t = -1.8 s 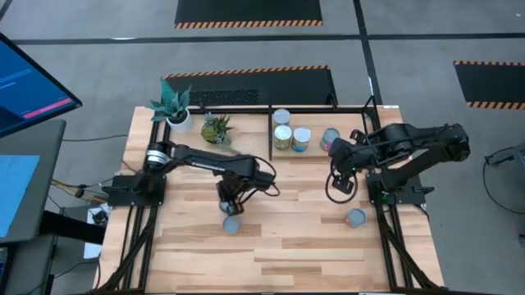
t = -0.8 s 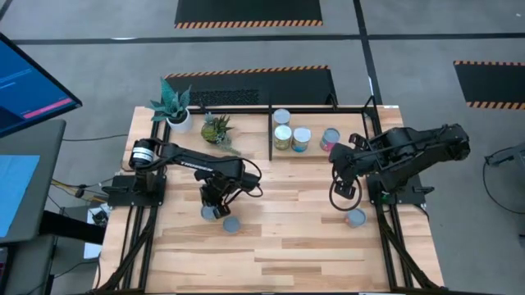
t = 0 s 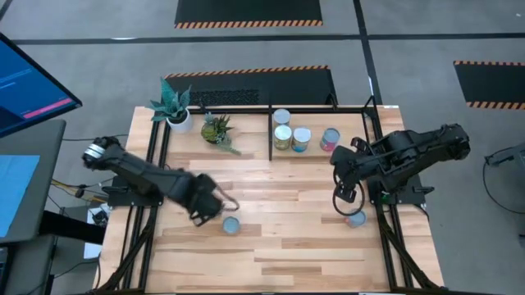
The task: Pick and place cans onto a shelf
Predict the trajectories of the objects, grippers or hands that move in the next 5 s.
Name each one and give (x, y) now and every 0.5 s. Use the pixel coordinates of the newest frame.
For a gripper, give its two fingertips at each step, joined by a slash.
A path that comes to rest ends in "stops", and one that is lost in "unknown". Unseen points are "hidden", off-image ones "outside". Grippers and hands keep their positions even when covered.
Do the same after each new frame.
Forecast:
orange-labelled can: hidden (211, 209) (244, 188) (251, 184) stops
short silver-topped can: (231, 225) (231, 225) (231, 225) hidden hidden hidden (274, 197) stops
robot's left gripper: (193, 197)/(195, 201) (193, 214)/(193, 214) (239, 194)/(239, 194) (217, 222)/(217, 222) (232, 228)/(232, 228) (251, 211)/(251, 211) (221, 212)/(221, 212) (216, 204)/(216, 204) (219, 203)/(219, 203) (217, 208)/(217, 208) (215, 207)/(215, 207)
robot's right gripper: (335, 174)/(335, 172) (337, 181)/(337, 179) (336, 181)/(337, 179) (338, 183)/(338, 181) (338, 184)/(338, 182) (340, 187)/(341, 185) (350, 196)/(351, 194) (352, 193)/(353, 191) (332, 154)/(333, 153) (326, 143)/(330, 139) (322, 144)/(328, 139)

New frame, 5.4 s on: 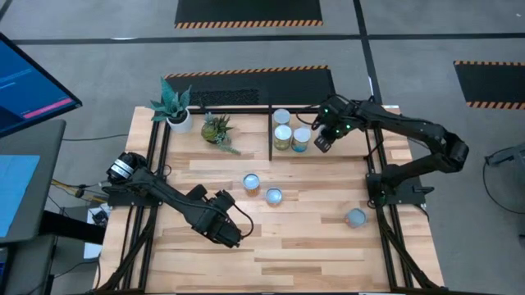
robot's left gripper: (215, 206)/(215, 207) (215, 207)/(215, 207) (216, 207)/(216, 207) (216, 206)/(216, 206) (216, 207)/(216, 207) (216, 207)/(216, 207) (221, 197)/(221, 197) stops
robot's right gripper: (321, 137)/(323, 135) (324, 133)/(324, 132) (322, 136)/(323, 136) (318, 140)/(318, 139) (318, 138)/(318, 138) (320, 136)/(321, 135) (348, 187)/(348, 186) (361, 214)/(364, 208) (357, 212)/(363, 203) (350, 216)/(353, 212) (341, 200)/(342, 200)

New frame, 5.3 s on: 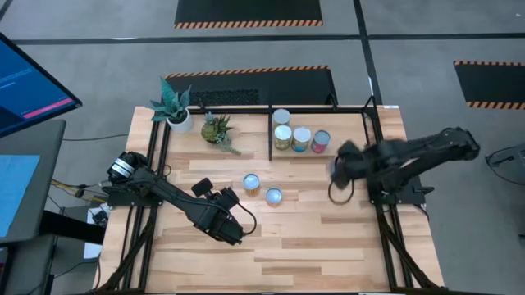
red-labelled can: (338, 167) (338, 129) (337, 115) (335, 118) (335, 122) (334, 126) stops
robot's left gripper: (221, 199)/(221, 199) (221, 197)/(221, 197) (222, 198)/(222, 198) (220, 199)/(220, 199) (221, 199)/(221, 199) (220, 199)/(220, 199) (220, 199)/(220, 199) (222, 197)/(222, 197) (232, 180)/(233, 183) (247, 183)/(246, 191) (249, 186)/(247, 195)
robot's right gripper: (344, 164)/(344, 164) (349, 106)/(349, 106) (338, 107)/(338, 106) (339, 114)/(339, 114) (338, 118)/(338, 118) (335, 119)/(337, 117) (340, 115)/(343, 113) (334, 122)/(336, 120) (344, 163)/(343, 159) (353, 207)/(352, 202) (360, 224)/(360, 220)

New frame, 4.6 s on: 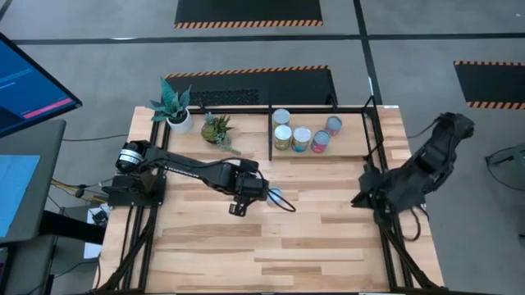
short silver-topped can: (274, 197) (274, 197) (274, 197) (274, 197) (274, 197) (304, 192) (309, 190) (315, 189) stops
robot's left gripper: (251, 184)/(249, 193) (248, 184)/(246, 193) (241, 181)/(240, 189) (268, 177)/(269, 184) (252, 184)/(253, 190) (285, 197)/(286, 203) (248, 200)/(249, 205) (232, 211)/(233, 216) (226, 207)/(226, 212) (212, 190)/(213, 194) (209, 184)/(210, 188)
robot's right gripper: (353, 209)/(352, 204) (361, 226)/(361, 222) (358, 231)/(358, 227) (357, 231)/(358, 227) (357, 229)/(358, 225) (359, 231)/(360, 227) (345, 217)/(346, 212) (300, 195)/(300, 190) (284, 192)/(283, 184) (283, 187)/(282, 175) (286, 188)/(286, 176)

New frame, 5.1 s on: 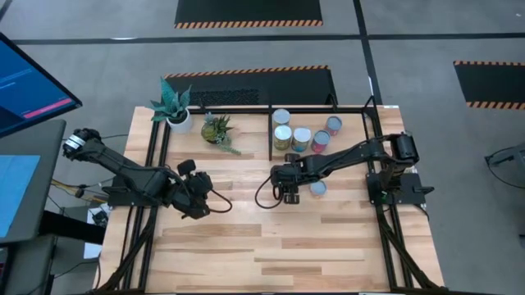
robot's right gripper: (286, 187)/(286, 177) (289, 182)/(289, 182) (321, 172)/(321, 172) (346, 156)/(346, 156) (337, 146)/(337, 146) (333, 147)/(334, 145) (333, 145)/(335, 142) (329, 128)/(331, 125) (315, 114)/(317, 111) (312, 113)/(314, 111) (319, 120)/(322, 118)

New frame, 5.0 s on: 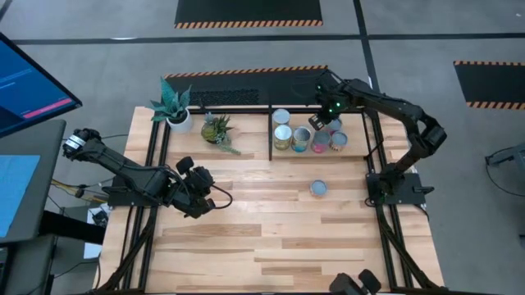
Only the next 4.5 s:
robot's right gripper: (319, 120)/(322, 118) (319, 123)/(321, 121) (323, 123)/(325, 121) (317, 116)/(319, 114) (323, 162)/(323, 159) (329, 189)/(330, 185) (313, 197)/(314, 193) (315, 203)/(317, 192) (314, 197)/(317, 188) (314, 193)/(318, 187)

